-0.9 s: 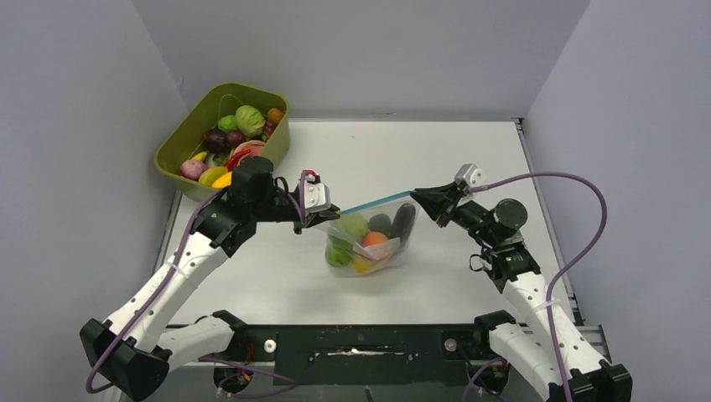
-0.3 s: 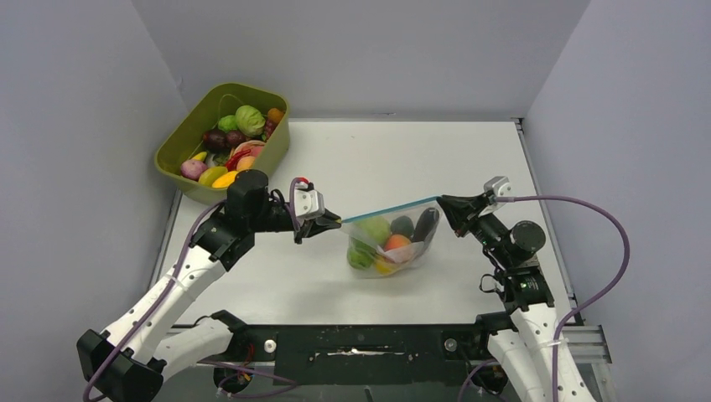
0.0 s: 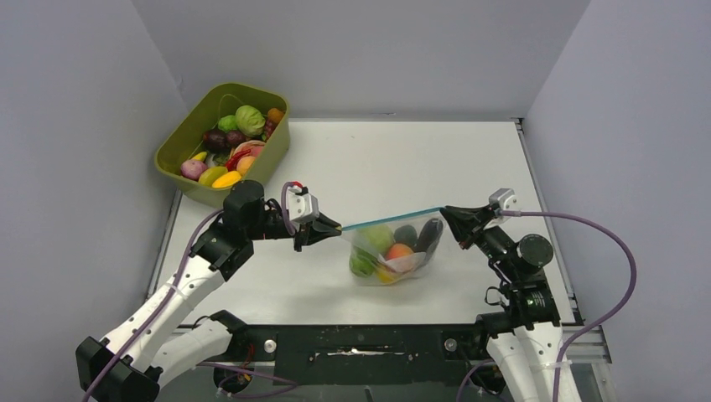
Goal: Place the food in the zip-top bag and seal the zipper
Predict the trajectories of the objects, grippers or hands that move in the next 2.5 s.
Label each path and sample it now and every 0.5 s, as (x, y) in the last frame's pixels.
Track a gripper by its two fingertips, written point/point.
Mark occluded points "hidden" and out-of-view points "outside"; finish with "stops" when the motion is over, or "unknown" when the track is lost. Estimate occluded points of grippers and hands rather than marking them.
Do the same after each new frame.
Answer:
zip-top bag with food: (393, 248) (398, 243) (404, 238) (409, 234) stops
robot's left gripper: (340, 228)/(341, 230) (333, 227)/(335, 233) (305, 197)/(319, 212) (291, 194)/(313, 212) (272, 184)/(299, 190) (249, 168)/(279, 169)
robot's right gripper: (443, 207)/(445, 206) (444, 212)/(446, 211) (448, 200)/(450, 199) (447, 186)/(471, 183) (463, 176)/(498, 180) (462, 178)/(496, 184)

